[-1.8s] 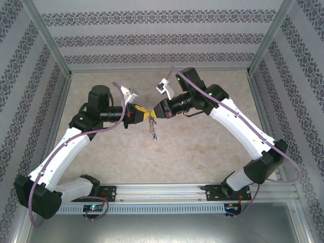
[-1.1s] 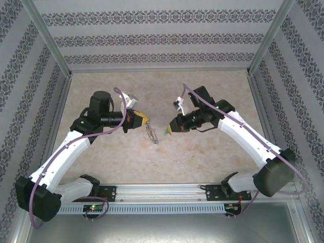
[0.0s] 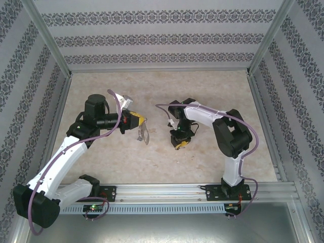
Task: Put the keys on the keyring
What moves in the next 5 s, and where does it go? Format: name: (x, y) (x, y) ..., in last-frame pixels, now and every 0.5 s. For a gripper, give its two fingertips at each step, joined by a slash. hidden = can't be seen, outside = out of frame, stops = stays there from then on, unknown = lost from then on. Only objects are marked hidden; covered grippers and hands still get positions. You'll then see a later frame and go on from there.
metal keyring with plate and chain: (144, 132) (146, 131) (148, 131) (146, 130) (148, 130) (149, 130) (147, 130) (148, 129) (152, 130) stops
key with green tag: (180, 147) (181, 147) (181, 146) (180, 147) (180, 147) (179, 147) (172, 141) (164, 136) (154, 128) stops
key with blue tag: (140, 139) (144, 139) (147, 138) (144, 137) (148, 138) (152, 139) (148, 140) (148, 140) (155, 141) (153, 143) (154, 139)
robot's right gripper: (176, 147)/(181, 146) (175, 146)/(180, 145) (173, 147)/(178, 145) (174, 146)/(177, 145) (174, 147)/(177, 146) (175, 147)/(176, 146) (175, 145)/(175, 145) (164, 132)/(165, 131) (155, 124)/(155, 124) stops

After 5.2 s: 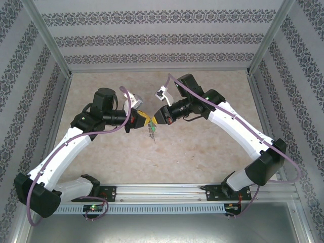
metal keyring with plate and chain: (152, 131) (151, 131) (150, 132) (151, 132) (153, 130) (154, 121) (156, 112) (152, 101) (158, 115) (156, 113) (154, 110)
key with green tag: (153, 127) (152, 125) (152, 124) (153, 124) (154, 122) (156, 114) (156, 105) (155, 104) (155, 104) (154, 102) (153, 99)
key with blue tag: (152, 137) (152, 138) (150, 142) (152, 140) (153, 140) (155, 135) (155, 126) (151, 106) (164, 127) (161, 129) (159, 131)
robot's left gripper: (150, 120)/(150, 120) (149, 120)/(149, 120) (149, 120)/(149, 120) (149, 120)/(149, 120) (150, 117)/(150, 117) (152, 107)/(152, 107) (153, 96)/(153, 96) (152, 94)/(152, 94) (152, 94)/(152, 94) (152, 94)/(152, 94) (150, 85)/(150, 85)
robot's right gripper: (153, 121)/(153, 121) (153, 120)/(153, 120) (153, 120)/(154, 120) (154, 121)/(155, 121) (156, 120)/(160, 119) (157, 111)/(161, 106) (156, 104)/(160, 100) (156, 100)/(156, 99) (156, 102)/(158, 99) (159, 103)/(160, 101) (158, 94)/(164, 86)

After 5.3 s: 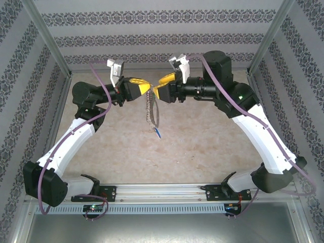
metal keyring with plate and chain: (152, 109) (152, 109) (155, 112) (162, 117) (156, 122) (158, 128) (159, 129) (159, 129) (157, 127) (159, 125) (161, 123)
key with green tag: (152, 97) (151, 99) (154, 103) (161, 109) (162, 116) (160, 122) (161, 123) (162, 123) (162, 119) (162, 117) (163, 116)
key with blue tag: (157, 133) (159, 132) (164, 134) (171, 137) (154, 131) (161, 134) (160, 135) (157, 138) (154, 139) (160, 137) (163, 138)
robot's left gripper: (149, 85)/(149, 85) (149, 85)/(149, 85) (148, 85)/(148, 85) (142, 87)/(144, 95) (145, 104)/(147, 113) (154, 110)/(155, 117) (158, 112)/(158, 116) (158, 116)/(158, 116) (158, 114)/(158, 114) (158, 111)/(158, 111) (159, 109)/(159, 109)
robot's right gripper: (154, 90)/(159, 83) (151, 91)/(154, 88) (151, 91)/(151, 91) (159, 100)/(159, 100) (160, 114)/(160, 113) (160, 117)/(160, 116) (160, 118)/(160, 118) (160, 119)/(161, 118) (165, 119)/(167, 115) (163, 114)/(164, 112) (163, 116)/(164, 111)

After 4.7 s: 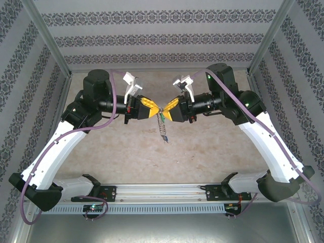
metal keyring with plate and chain: (161, 124) (160, 123) (159, 122) (157, 120) (160, 119) (163, 118) (161, 117) (160, 117) (160, 122) (160, 124) (159, 127)
key with green tag: (163, 116) (163, 116) (163, 116) (161, 115) (163, 113) (162, 109) (160, 107) (161, 109) (163, 118) (162, 119) (161, 121)
key with blue tag: (166, 139) (161, 137) (157, 136) (154, 133) (161, 133) (166, 133) (164, 132) (161, 131) (160, 130) (160, 132) (161, 138)
robot's left gripper: (158, 110)/(158, 110) (159, 108)/(159, 108) (159, 108)/(159, 108) (159, 106)/(159, 106) (159, 103)/(159, 103) (159, 100)/(159, 100) (157, 98)/(157, 98) (156, 96)/(156, 103) (152, 104)/(153, 111) (156, 105)/(156, 112) (159, 110)/(158, 114)
robot's right gripper: (163, 115)/(164, 112) (164, 116)/(166, 111) (164, 113)/(164, 112) (162, 113)/(162, 113) (168, 106)/(170, 101) (162, 103)/(164, 97) (159, 101)/(159, 101) (162, 101)/(162, 101) (161, 111)/(161, 111) (161, 114)/(161, 113) (159, 114)/(160, 114)

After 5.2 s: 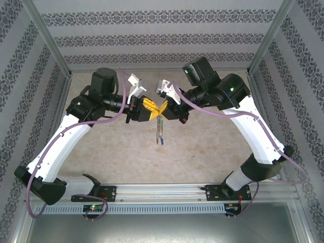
metal keyring with plate and chain: (159, 128) (160, 128) (160, 129) (159, 126) (159, 123) (156, 120) (154, 120) (157, 120) (160, 120) (158, 119) (160, 123)
key with green tag: (160, 121) (161, 122) (163, 123) (162, 118) (162, 115) (160, 115) (159, 114) (160, 114) (161, 114) (161, 112) (162, 115)
key with blue tag: (162, 141) (162, 140) (161, 139) (160, 138) (161, 137) (160, 131) (153, 130) (158, 130) (163, 130) (159, 132) (159, 138)
robot's left gripper: (159, 111)/(158, 114) (158, 113)/(158, 114) (159, 114)/(159, 114) (159, 109)/(159, 109) (159, 106)/(159, 106) (159, 103)/(159, 103) (159, 102)/(159, 102) (159, 102)/(159, 102) (159, 101)/(159, 101) (158, 101)/(158, 101) (157, 99)/(157, 106)
robot's right gripper: (160, 115)/(160, 114) (160, 116)/(160, 115) (160, 117)/(160, 115) (164, 120)/(165, 114) (164, 114)/(165, 114) (163, 113)/(163, 112) (161, 112)/(161, 111) (167, 111)/(169, 104) (162, 108)/(164, 100) (161, 106)/(161, 105) (163, 108)/(163, 107)

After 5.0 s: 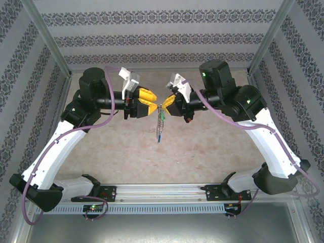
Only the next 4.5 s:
metal keyring with plate and chain: (160, 123) (162, 125) (162, 125) (160, 120) (157, 113) (158, 116) (160, 113) (157, 110) stops
key with green tag: (162, 115) (163, 117) (164, 120) (162, 116) (160, 109) (160, 105) (161, 105) (159, 104) stops
key with blue tag: (159, 138) (162, 138) (162, 136) (162, 127) (159, 115) (157, 135) (167, 128) (160, 121) (155, 129) (163, 124)
robot's left gripper: (156, 99)/(157, 106) (156, 104)/(156, 112) (162, 110)/(162, 115) (160, 113)/(160, 113) (158, 100)/(158, 100) (158, 98)/(158, 98) (160, 96)/(160, 96) (158, 93)/(158, 93) stops
robot's right gripper: (163, 108)/(163, 107) (165, 111)/(165, 111) (163, 113)/(163, 112) (163, 115)/(165, 106) (164, 113)/(165, 108) (163, 106)/(164, 102) (163, 101)/(163, 98) (163, 101)/(163, 98) stops

